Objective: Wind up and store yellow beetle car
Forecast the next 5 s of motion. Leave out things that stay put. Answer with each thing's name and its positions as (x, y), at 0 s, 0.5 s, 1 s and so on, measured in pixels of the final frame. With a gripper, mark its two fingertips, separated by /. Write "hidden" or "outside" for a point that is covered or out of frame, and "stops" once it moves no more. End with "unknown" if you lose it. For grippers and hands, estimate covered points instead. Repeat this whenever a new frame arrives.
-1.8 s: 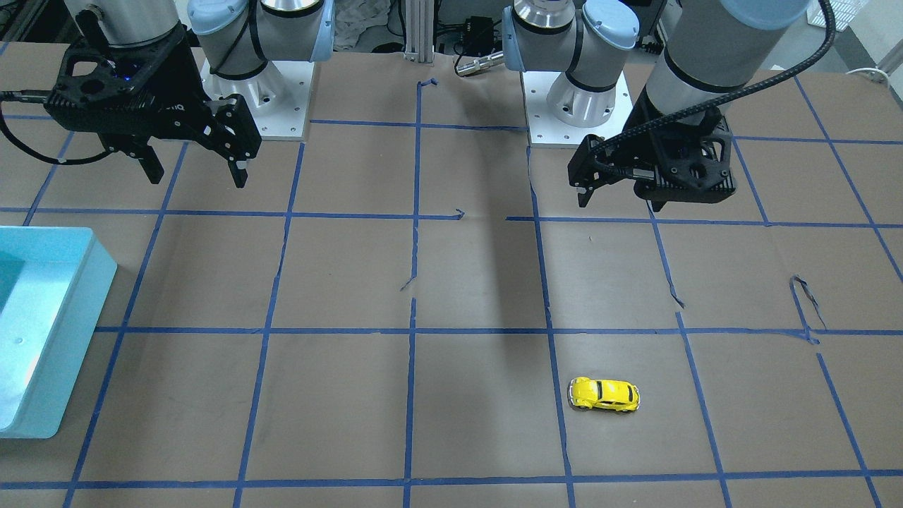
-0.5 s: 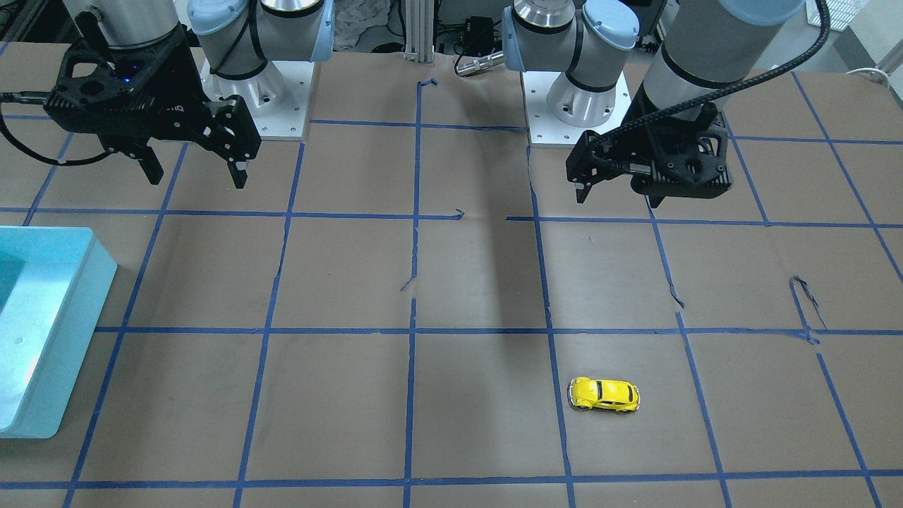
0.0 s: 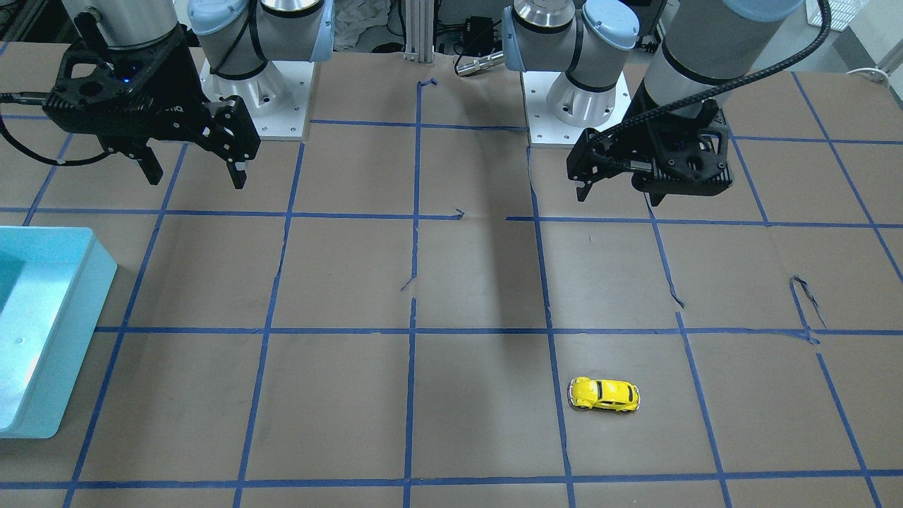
robot's left gripper: (648, 201)/(582, 198) (647, 201)/(581, 198) (647, 199)/(581, 196) (647, 208)/(582, 205) (653, 217)/(589, 221) (654, 235)/(606, 264) (641, 271)/(621, 320) (625, 311)/(622, 366) (614, 331)/(611, 384) (610, 348)/(608, 400) (608, 360)/(606, 411)

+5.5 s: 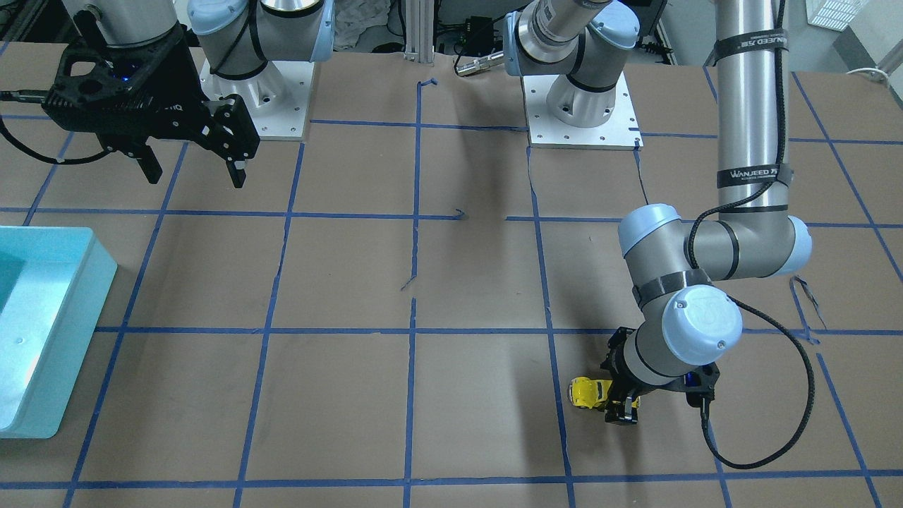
yellow beetle toy car: (604, 395) (591, 393) (579, 391) (567, 390) (555, 390) (560, 391) (568, 393) (578, 394) (590, 395) (602, 395) (556, 398)
robot's left gripper: (606, 366)/(605, 410) (606, 377)/(606, 402) (576, 377)/(577, 402) (559, 374)/(562, 399) (554, 375)/(557, 400) (548, 376)/(550, 402) (565, 380)/(568, 405) (579, 382)/(583, 408) (592, 382)/(596, 407) (600, 381)/(604, 407) (601, 373)/(609, 417)

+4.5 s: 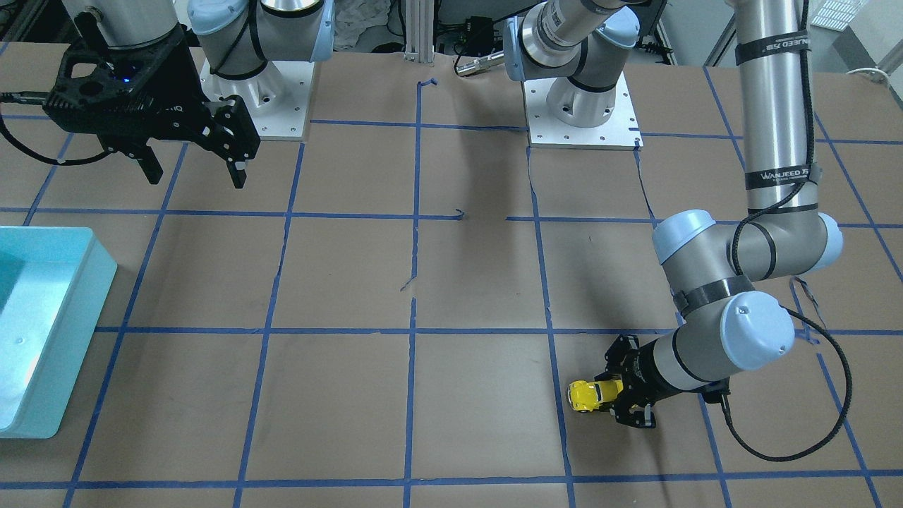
yellow beetle toy car: (602, 395) (554, 398) (481, 401) (367, 406) (290, 410) (272, 411) (272, 411) (272, 411) (272, 411) (262, 408) (213, 394)
robot's left gripper: (600, 381)/(604, 407) (601, 373)/(610, 418) (631, 362)/(625, 413) (666, 342)/(630, 376) (691, 309)/(638, 323) (712, 261)/(652, 273) (713, 244)/(652, 256) (677, 229)/(614, 234) (657, 221)/(594, 224) (652, 218)/(590, 221) (650, 214)/(589, 217)
robot's right gripper: (239, 183)/(161, 180) (239, 183)/(162, 179) (239, 183)/(161, 179) (238, 183)/(161, 179) (236, 186)/(158, 183) (249, 218)/(173, 220) (257, 299)/(187, 326) (263, 345)/(224, 398) (263, 368)/(253, 425) (269, 374)/(264, 425) (267, 390)/(264, 417)

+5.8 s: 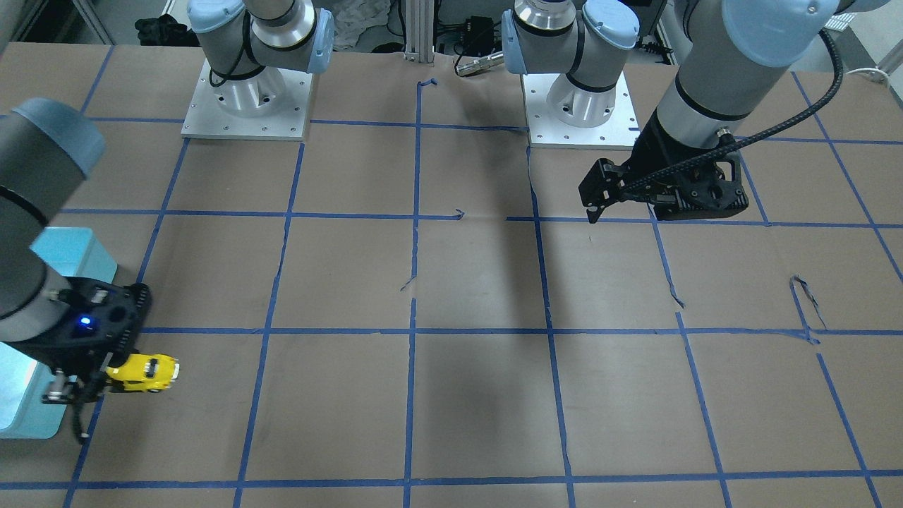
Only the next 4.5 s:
yellow beetle toy car: (138, 373) (40, 330) (4, 315) (5, 323) (6, 331) stops
robot's right gripper: (134, 359)/(123, 390) outside outside outside outside outside (38, 162)/outside (139, 171)/(62, 195) (244, 171)/(167, 178) (261, 180)/(185, 183)

